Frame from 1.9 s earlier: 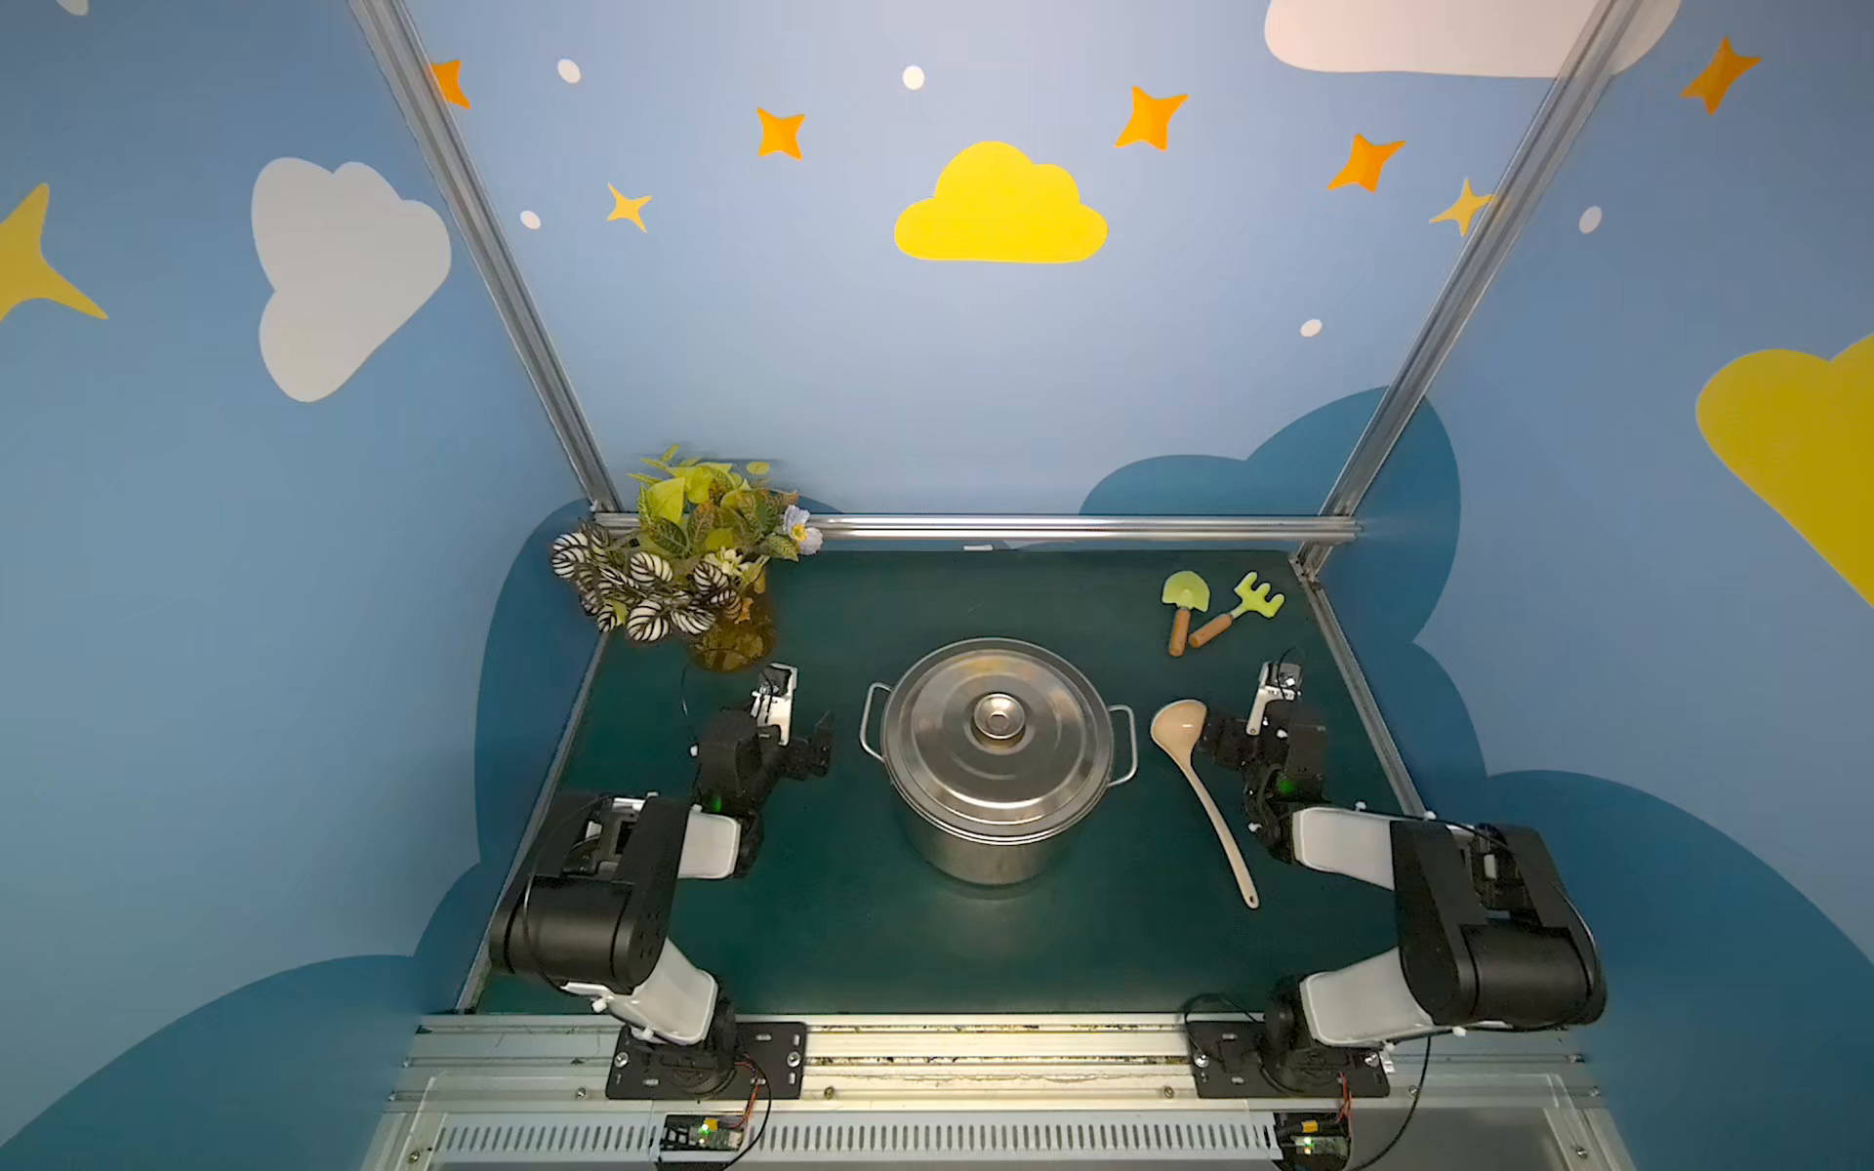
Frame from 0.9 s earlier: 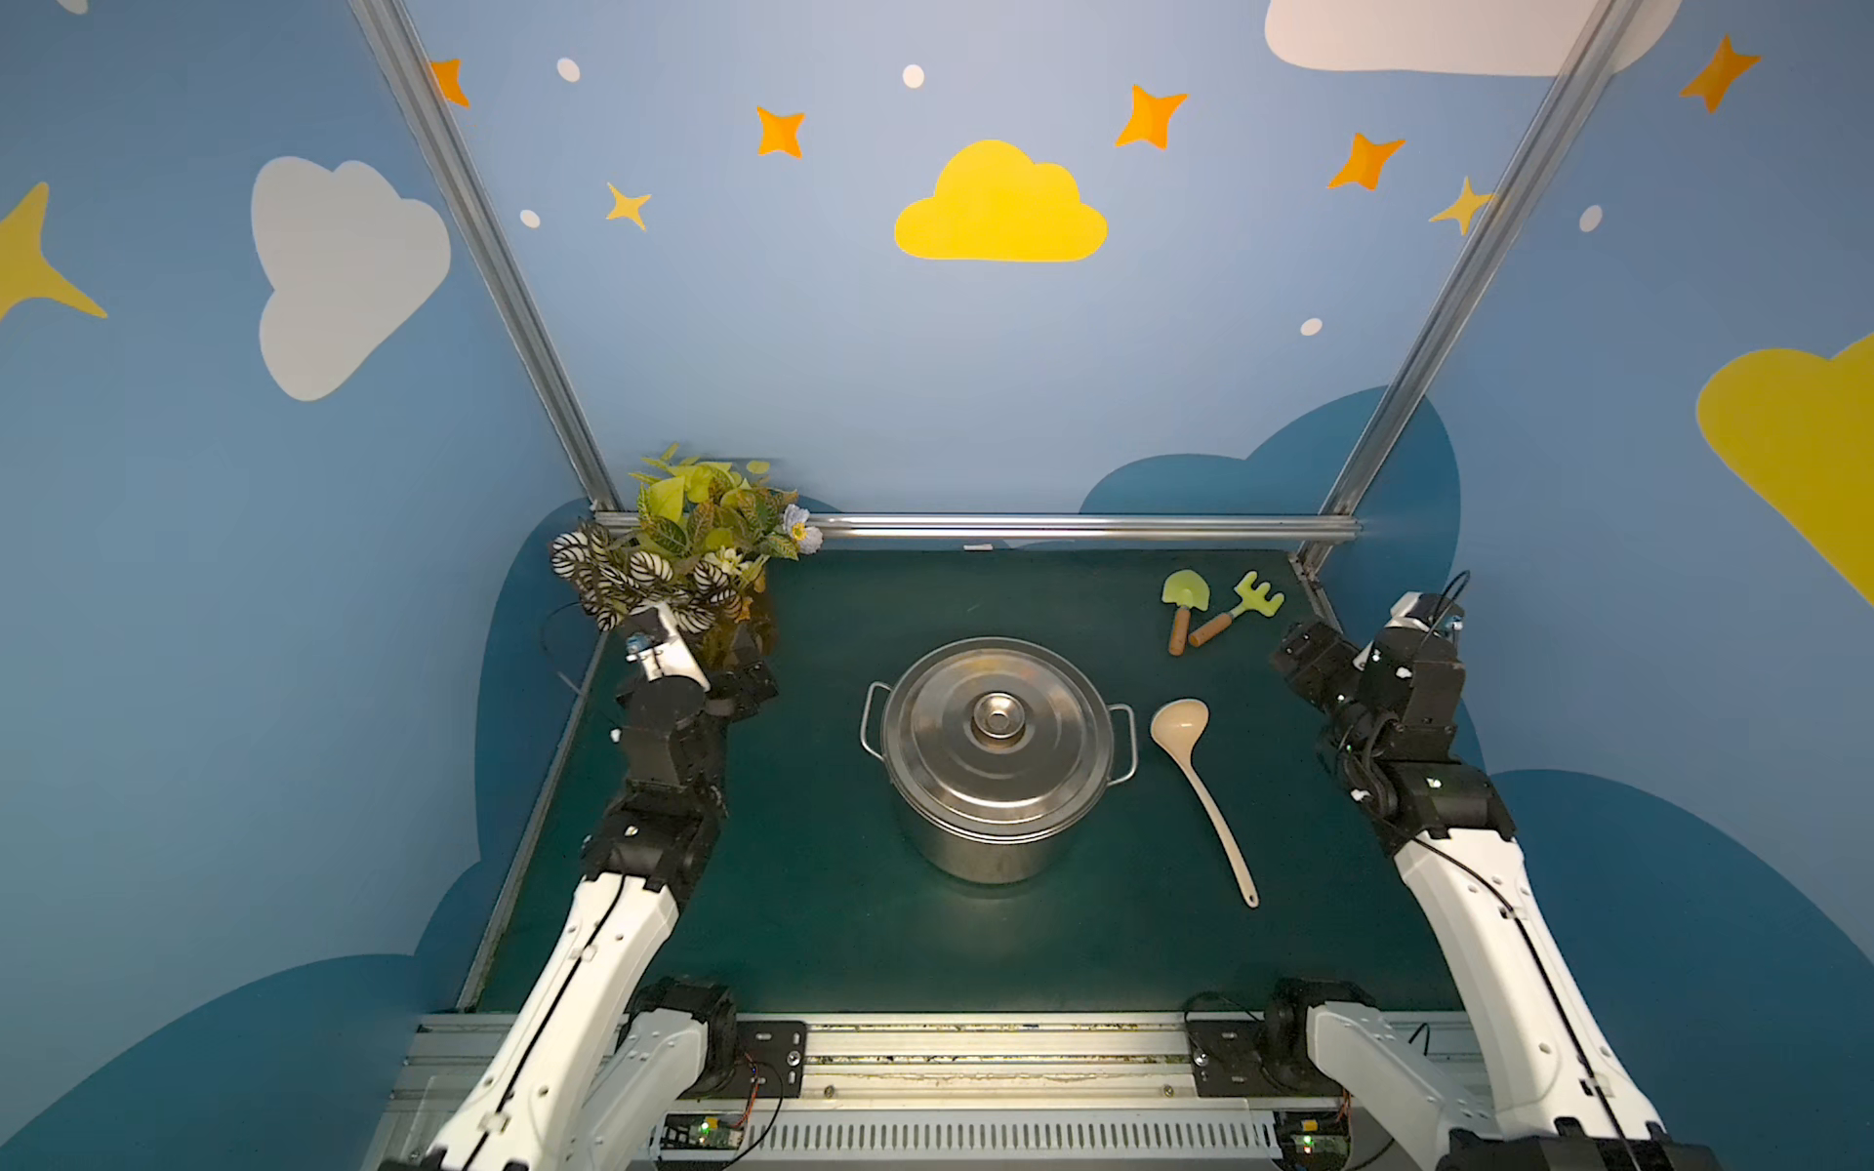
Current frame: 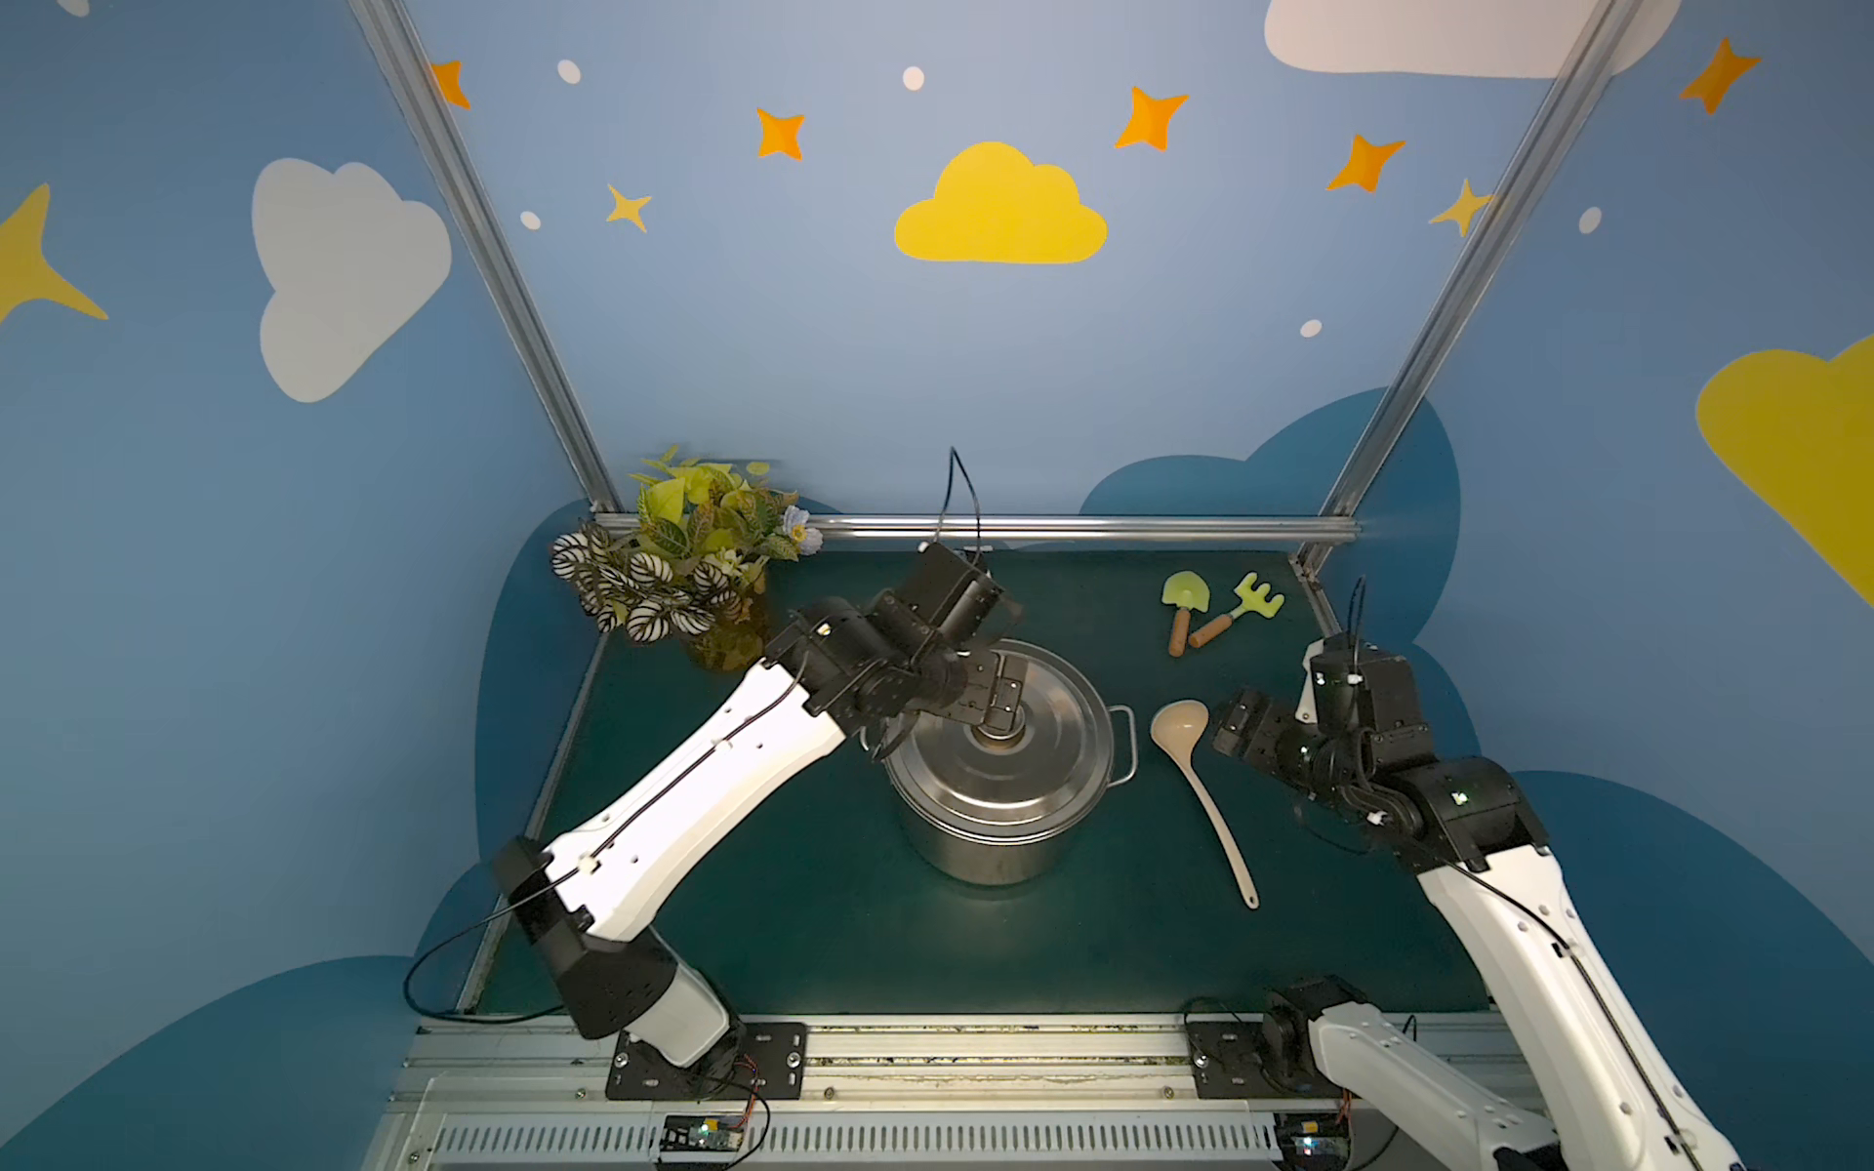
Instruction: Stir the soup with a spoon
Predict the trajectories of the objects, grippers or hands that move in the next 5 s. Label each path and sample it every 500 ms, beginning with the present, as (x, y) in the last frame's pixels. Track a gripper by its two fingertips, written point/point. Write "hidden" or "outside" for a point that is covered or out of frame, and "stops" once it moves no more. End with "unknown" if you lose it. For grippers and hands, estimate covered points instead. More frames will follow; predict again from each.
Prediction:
steel pot lid: (998, 738) (998, 738) (998, 738) (998, 738) (998, 738) (998, 738) (998, 738) (996, 735) (998, 738) (998, 738) (905, 774)
left gripper: (1022, 685)/(1013, 732) (1024, 724)/(991, 739) (1022, 730)/(980, 729) (1022, 727)/(976, 721) (1019, 726)/(973, 718) (1021, 726)/(974, 717) (1022, 728)/(975, 722) (1019, 727)/(975, 721) (1019, 726)/(978, 717) (1019, 726)/(978, 717) (924, 764)/(883, 760)

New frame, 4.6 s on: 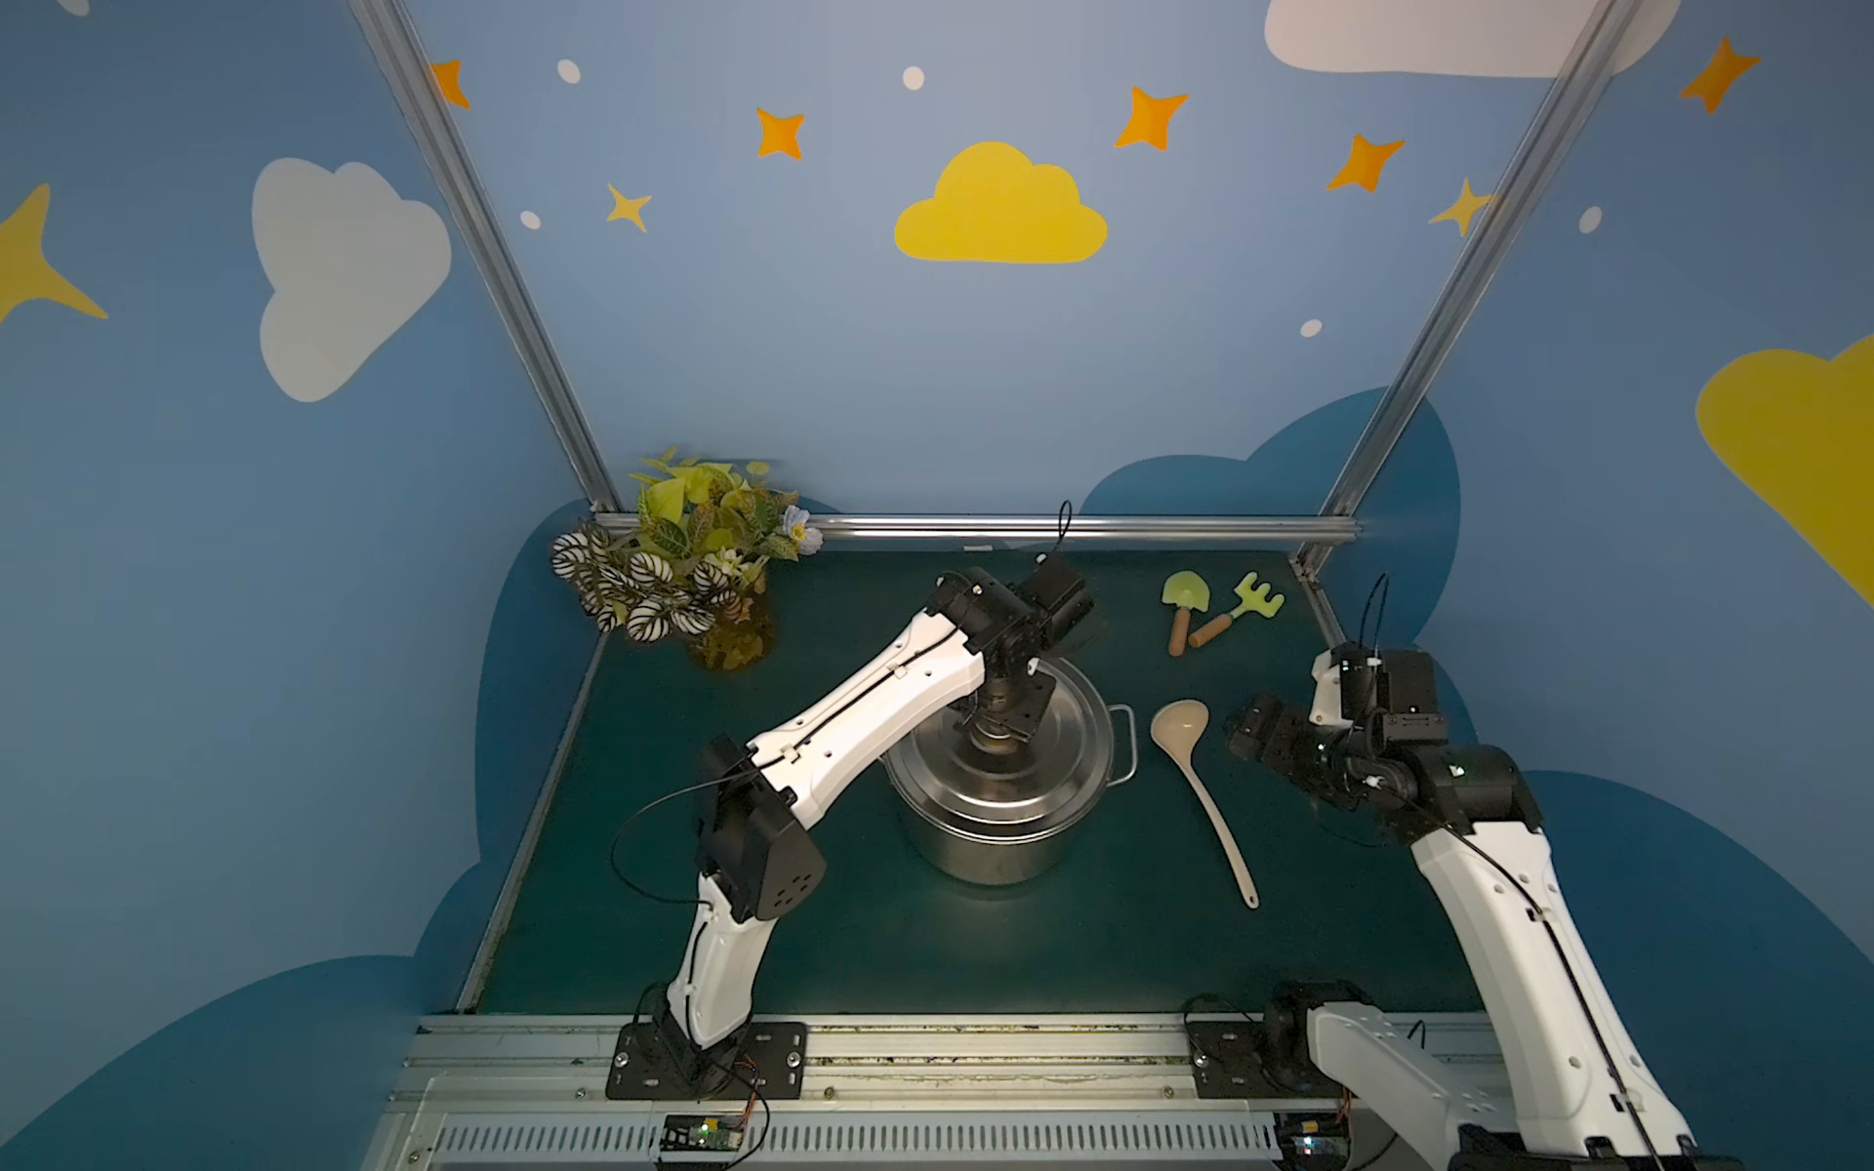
steel pot lid: (998, 738) (881, 783) (764, 828) (692, 856) (686, 858) stops
beige ladle: (1200, 785) (1200, 785) (1200, 785) (1200, 785) (1199, 786) (1198, 787) (1195, 785) (1201, 741) (1175, 662) (1127, 625) (1081, 623)
left gripper: (1019, 726)/(978, 717) (901, 773)/(860, 770) (782, 821)/(741, 823) (710, 838)/(675, 847) (705, 811)/(687, 828) (700, 783)/(699, 808) (710, 766)/(719, 795) (788, 731)/(793, 767) (958, 726)/(956, 758) (1048, 729)/(1042, 755) (1058, 714)/(1052, 739)
right gripper: (1236, 717)/(1230, 752) (1238, 723)/(1232, 757) (1240, 729)/(1234, 761) (1236, 737)/(1231, 770) (1221, 751)/(1221, 786) (1206, 765)/(1210, 802) (1192, 777)/(1195, 805) (1189, 757)/(1189, 773) (1153, 699)/(1153, 711) (1104, 669)/(1104, 681) (1065, 666)/(1065, 678)

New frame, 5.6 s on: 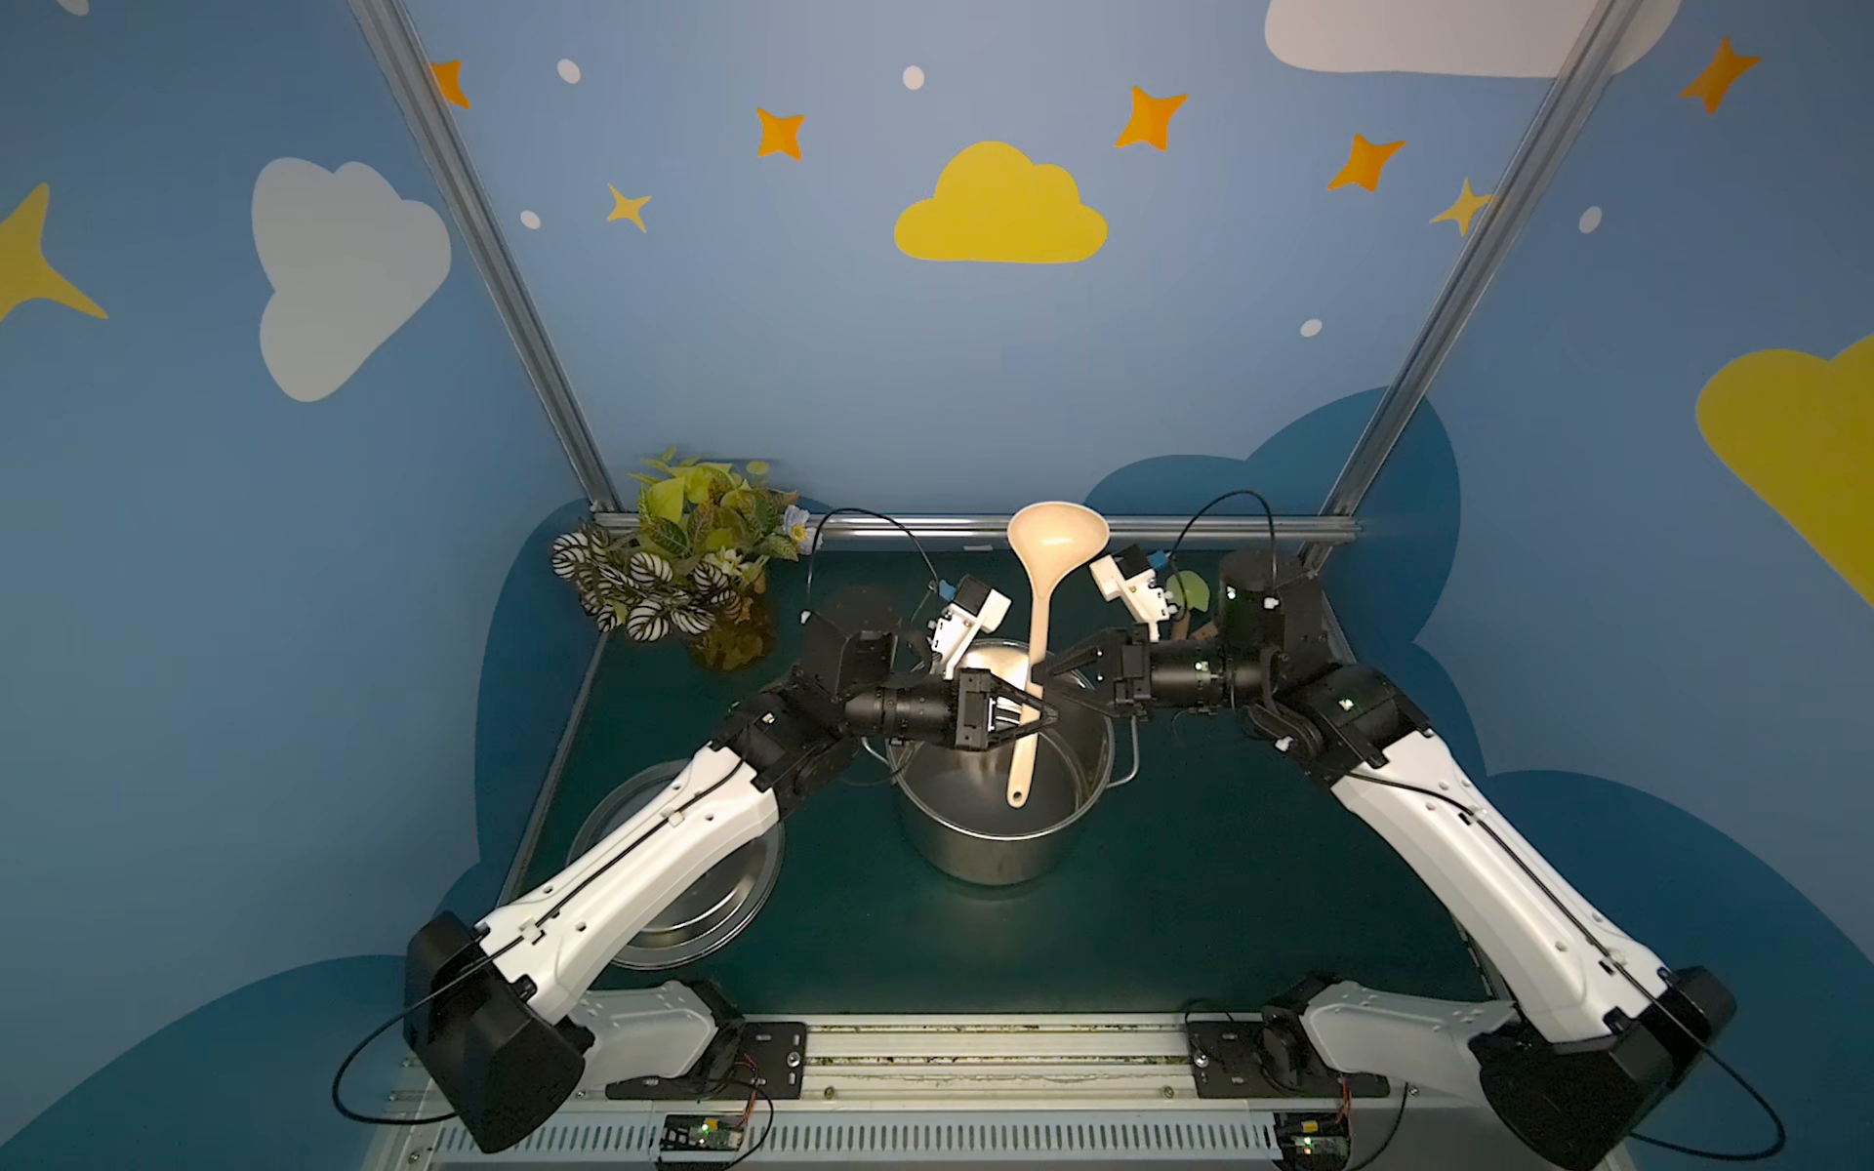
beige ladle: (1043, 621) (976, 615) (945, 609) (943, 604) (967, 606) (1024, 625) (1055, 721) (1050, 709) (1012, 714) (974, 748) (1001, 758)
left gripper: (1060, 711)/(1057, 720) (1019, 691)/(1017, 703) (1000, 674)/(1000, 686) (997, 656)/(998, 671) (973, 653)/(977, 672) (917, 675)/(922, 695) (873, 719)/(873, 748) (877, 726)/(874, 750) (880, 724)/(877, 739) stops
right gripper: (1034, 662)/(1037, 682) (1033, 696)/(1039, 717) (982, 705)/(986, 724) (978, 701)/(981, 716) (1005, 698)/(1008, 709) (1071, 705)/(1075, 717) (1113, 766)/(1119, 777) (1097, 733)/(1103, 742) (1054, 714)/(1061, 723) (1011, 735)/(1020, 742) (1037, 746)/(1046, 752)

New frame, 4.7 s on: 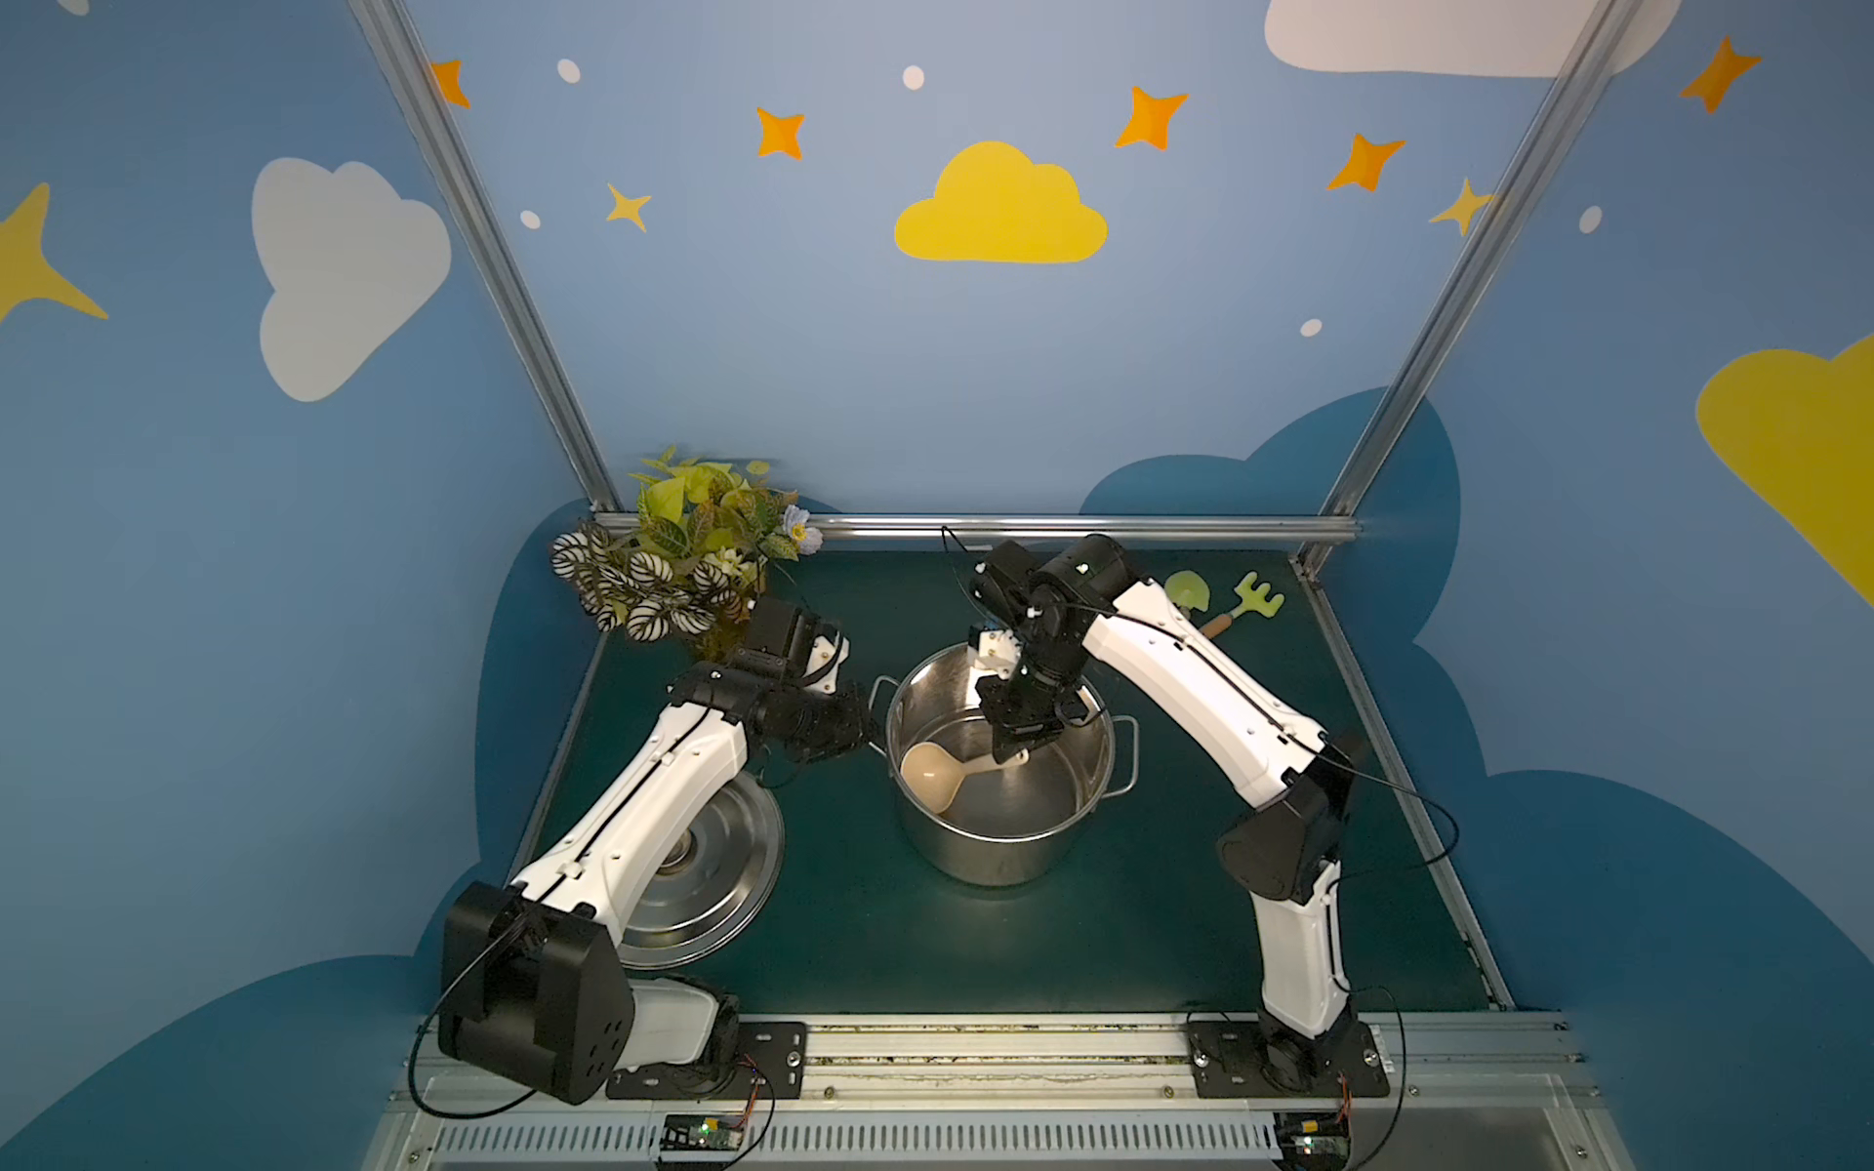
beige ladle: (960, 767) (1027, 752) (1019, 739) (976, 739) (989, 779) (985, 779) (981, 779) (990, 763) (1019, 724) (1040, 719) (1056, 738)
right gripper: (995, 752)/(1004, 758) (1065, 742)/(1073, 748) (1054, 726)/(1063, 732) (1010, 722)/(1018, 728) (1029, 764)/(1038, 770) (1022, 762)/(1031, 767) (1015, 759)/(1023, 765) (1021, 743)/(1030, 749) (1049, 706)/(1058, 712) (1069, 702)/(1078, 708) (1083, 720)/(1092, 726)

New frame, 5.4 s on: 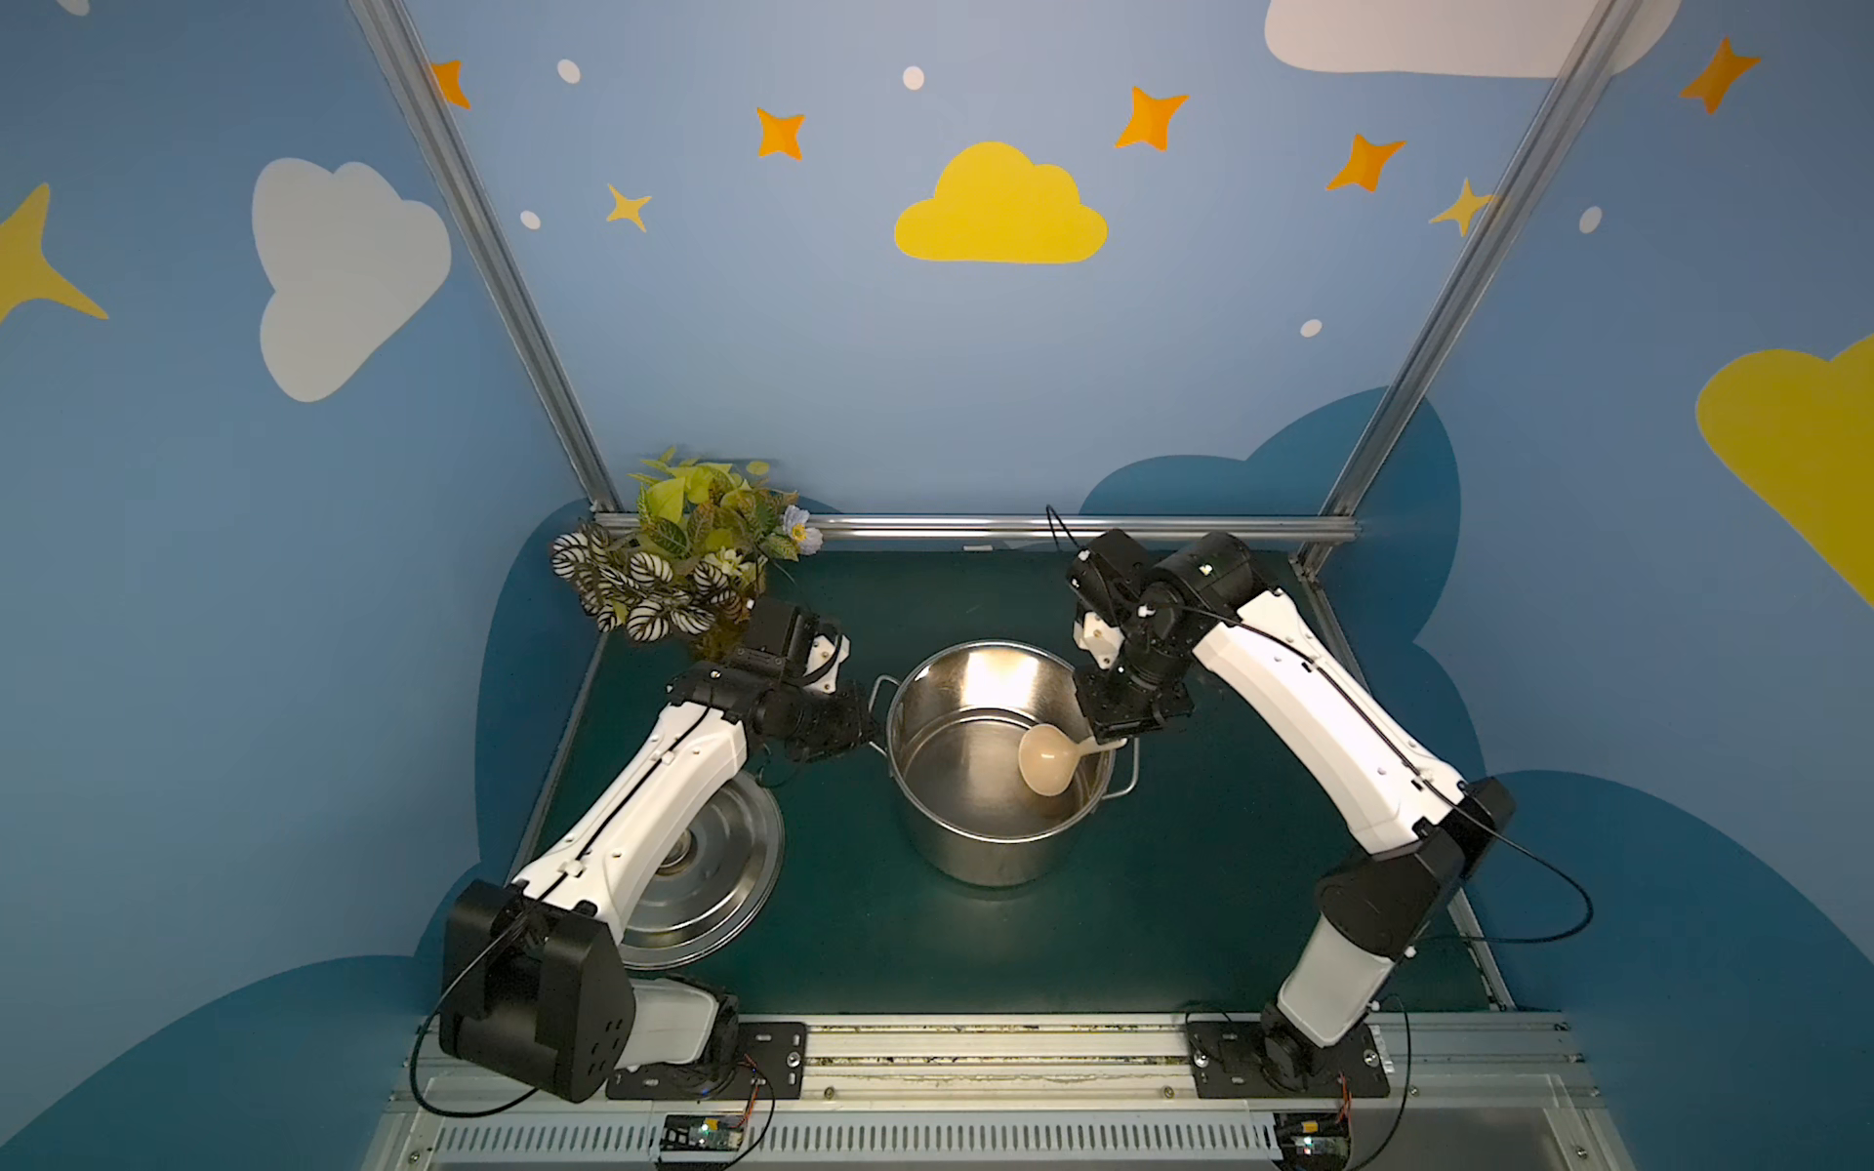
beige ladle: (1069, 752) (1007, 749) (995, 776) (991, 753) (986, 729) (987, 758) (1046, 769) (1034, 732) (1006, 743) (1004, 790) (1051, 742)
right gripper: (1095, 735)/(1104, 741) (1035, 733)/(1044, 739) (1025, 761)/(1034, 767) (1019, 736)/(1028, 741) (1013, 710)/(1021, 716) (1013, 739)/(1022, 745) (1073, 751)/(1082, 757) (1055, 713)/(1064, 718) (1024, 726)/(1033, 732) (1022, 779)/(1031, 785) (1063, 727)/(1072, 733)

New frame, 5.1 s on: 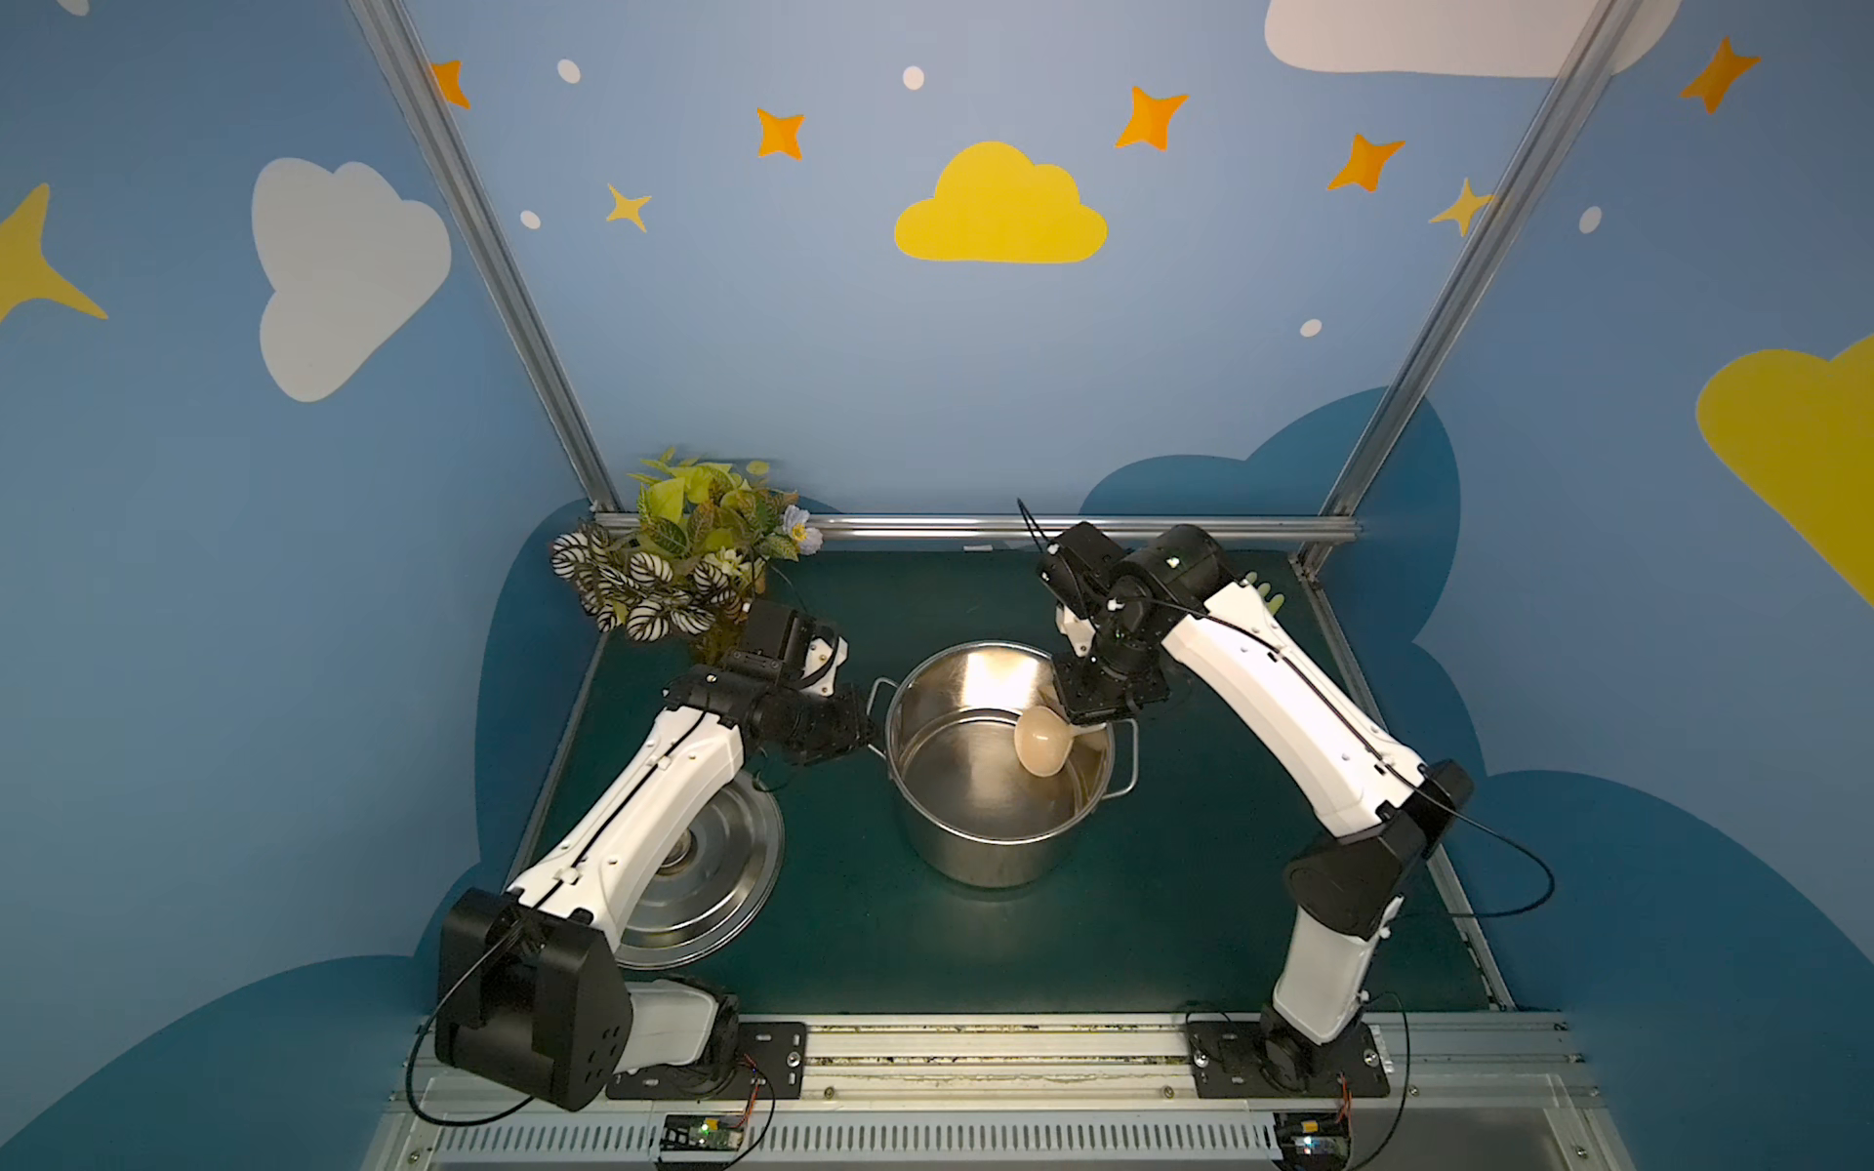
beige ladle: (1060, 732) (992, 750) (952, 757) (954, 747) (956, 738) (949, 755) (1028, 790) (1003, 748) (980, 727) (975, 776) (1010, 779)
right gripper: (1072, 717)/(1081, 723) (1008, 732)/(1016, 738) (970, 735)/(979, 741) (972, 721)/(981, 727) (974, 708)/(983, 714) (969, 723)/(978, 729) (1045, 767)/(1054, 773) (1022, 721)/(1031, 727) (1000, 699)/(1009, 704) (998, 754)/(1007, 761) (1054, 761)/(1063, 770)

